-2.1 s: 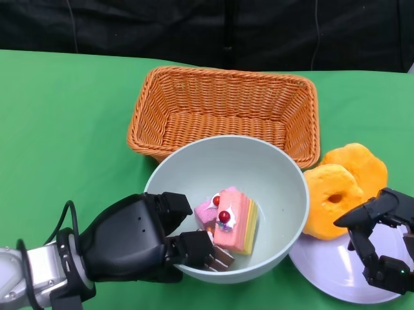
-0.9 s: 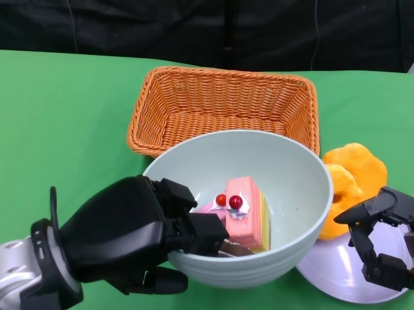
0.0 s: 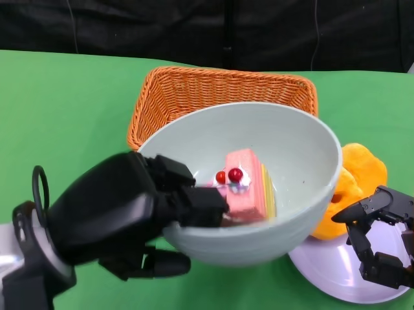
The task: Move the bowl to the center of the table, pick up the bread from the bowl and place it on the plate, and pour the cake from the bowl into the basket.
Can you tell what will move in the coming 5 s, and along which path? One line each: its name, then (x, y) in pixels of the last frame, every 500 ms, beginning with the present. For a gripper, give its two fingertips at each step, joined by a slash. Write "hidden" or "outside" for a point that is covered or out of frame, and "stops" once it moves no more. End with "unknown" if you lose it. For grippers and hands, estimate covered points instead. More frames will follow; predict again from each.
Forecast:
pale blue bowl: (239, 183) (233, 114) (243, 107) (258, 91) (272, 67) (256, 65) (239, 63) (224, 63) (214, 72) (210, 74) (218, 67)
pink and yellow layered cake: (250, 188) (245, 99) (254, 90) (259, 84) hidden hidden hidden hidden hidden hidden hidden
magenta cake slice: (217, 191) (217, 115) hidden hidden hidden hidden hidden (201, 140) (195, 142) (191, 142) (188, 142)
chocolate cake slice: (232, 225) hidden hidden hidden hidden hidden hidden hidden hidden (221, 140) (221, 140)
left black gripper: (190, 263)/(218, 225) (197, 187)/(213, 136) (215, 171)/(226, 122) (238, 151)/(239, 102) (260, 125)/(247, 79) (244, 105)/(226, 72) (229, 86)/(204, 64) (213, 70)/(186, 61) (193, 71)/(177, 74) (180, 68)/(173, 80) (188, 62)/(178, 75)
right black gripper: (351, 226)/(331, 219) (347, 227)/(327, 220) (345, 228)/(325, 222) (343, 230)/(323, 223) (343, 231)/(323, 224) (343, 232)/(323, 225) (343, 232)/(322, 226) (342, 233)/(322, 226) (342, 234)/(321, 228) stops

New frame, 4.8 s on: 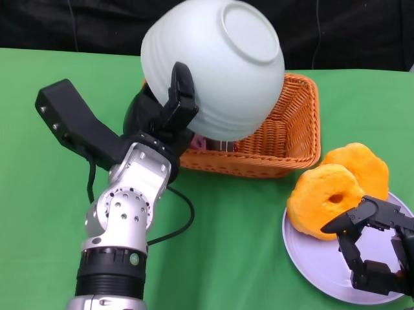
pale blue bowl: (213, 68) (226, 64) (239, 61) (242, 61) (235, 77) (233, 112) (231, 156) (203, 186) (187, 207) (170, 228) (163, 236)
left black gripper: (180, 63)/(173, 77) (201, 61)/(185, 72) (223, 58)/(197, 66) (239, 79)/(204, 74) (240, 136)/(208, 101) (229, 193)/(219, 144) (216, 245)/(230, 205) (182, 273)/(208, 249) (162, 284)/(187, 263) (148, 305)/(171, 286) (148, 309)/(172, 300)

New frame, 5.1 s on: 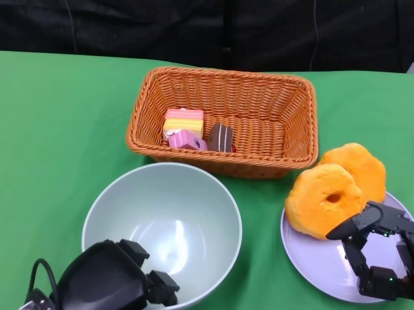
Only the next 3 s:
left black gripper: (149, 309)/(173, 302) (167, 307)/(188, 274) (184, 304)/(203, 246) (192, 292)/(207, 228) (160, 271)/(180, 263) (146, 281)/(171, 287) (141, 286)/(164, 297)
right black gripper: (346, 242)/(326, 236) (342, 245)/(322, 239) (339, 248)/(318, 241) (332, 254)/(311, 248) (314, 272)/(294, 267) (300, 293)/(279, 292) (292, 306)/(270, 309)

